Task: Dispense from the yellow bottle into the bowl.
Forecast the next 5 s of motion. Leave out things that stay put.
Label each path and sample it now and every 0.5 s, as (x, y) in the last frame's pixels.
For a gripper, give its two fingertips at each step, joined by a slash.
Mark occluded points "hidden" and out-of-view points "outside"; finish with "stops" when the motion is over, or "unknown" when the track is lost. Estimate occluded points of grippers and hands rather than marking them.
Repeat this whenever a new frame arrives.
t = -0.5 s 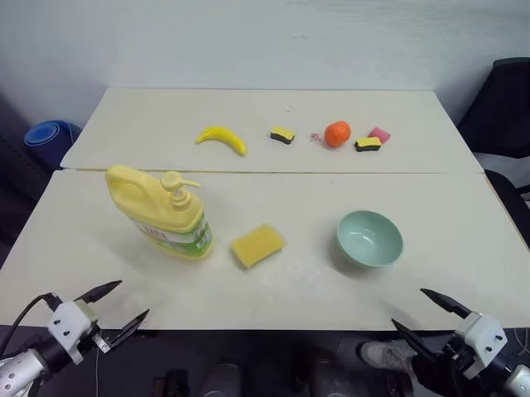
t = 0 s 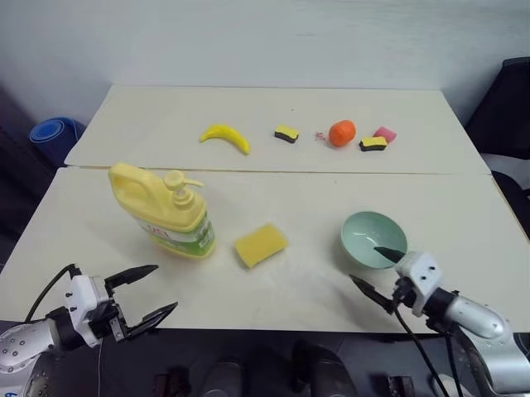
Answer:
large yellow sponge: (258, 246) (258, 246) (258, 246) (264, 241) (338, 167) (436, 221) (443, 231) (439, 231) (436, 230) (433, 228) (431, 227)
green bowl: (373, 240) (370, 238) (367, 237) (364, 236) (369, 237) (359, 233) (369, 237) (364, 233) (315, 222) (262, 212) (224, 198)
yellow bottle pump head: (178, 181) (175, 181) (171, 182) (166, 182) (173, 180) (159, 184) (172, 181) (169, 182) (164, 183) (161, 184) (159, 184)
left gripper: (158, 266)/(178, 303) (155, 265)/(177, 299) (152, 263)/(177, 294) (152, 259)/(178, 289) (181, 252)/(203, 287) (199, 255)/(215, 292) (171, 256)/(191, 289) (161, 254)/(184, 286) (158, 221)/(173, 242) (167, 180)/(174, 191) (175, 156)/(177, 160)
right gripper: (373, 247)/(349, 275) (328, 238)/(306, 271) (283, 229)/(262, 268) (268, 236)/(256, 257) (326, 173)/(316, 183) (437, 203)/(425, 213) (369, 228)/(354, 260) (342, 245)/(335, 257) (305, 241)/(301, 249) (263, 238)/(263, 247) (229, 227)/(230, 238)

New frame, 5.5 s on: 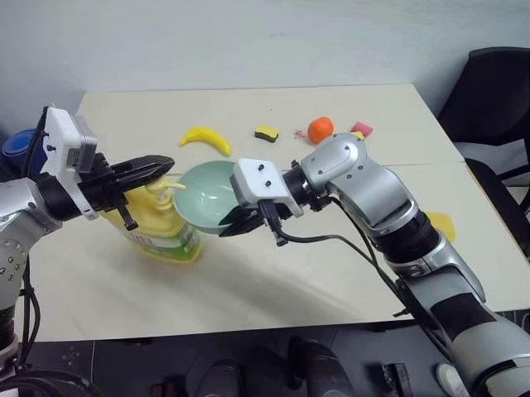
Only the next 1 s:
green bowl: (214, 198) (214, 198) (293, 209)
yellow bottle pump head: (157, 185) (166, 195) (148, 191)
left gripper: (172, 159)/(175, 163) (180, 169)/(182, 173) (106, 179)/(108, 184)
right gripper: (219, 224)/(219, 236) (219, 223)/(219, 235) (289, 227)/(286, 237)

